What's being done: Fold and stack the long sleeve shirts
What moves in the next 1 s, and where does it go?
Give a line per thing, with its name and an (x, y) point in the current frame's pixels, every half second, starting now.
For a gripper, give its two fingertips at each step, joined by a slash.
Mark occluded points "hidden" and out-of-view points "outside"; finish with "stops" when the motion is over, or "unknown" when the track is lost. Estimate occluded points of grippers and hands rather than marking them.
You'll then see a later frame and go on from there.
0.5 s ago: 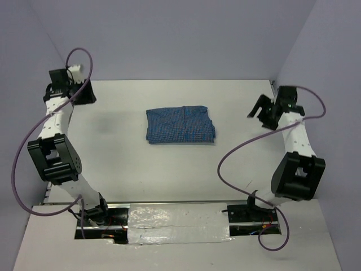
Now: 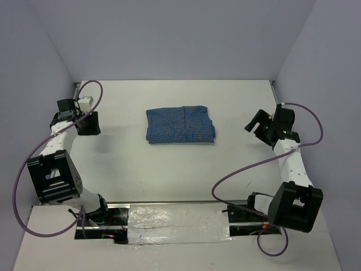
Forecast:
robot's left gripper: (90, 131)/(100, 131) (91, 129)/(101, 130) (112, 121)/(122, 123)

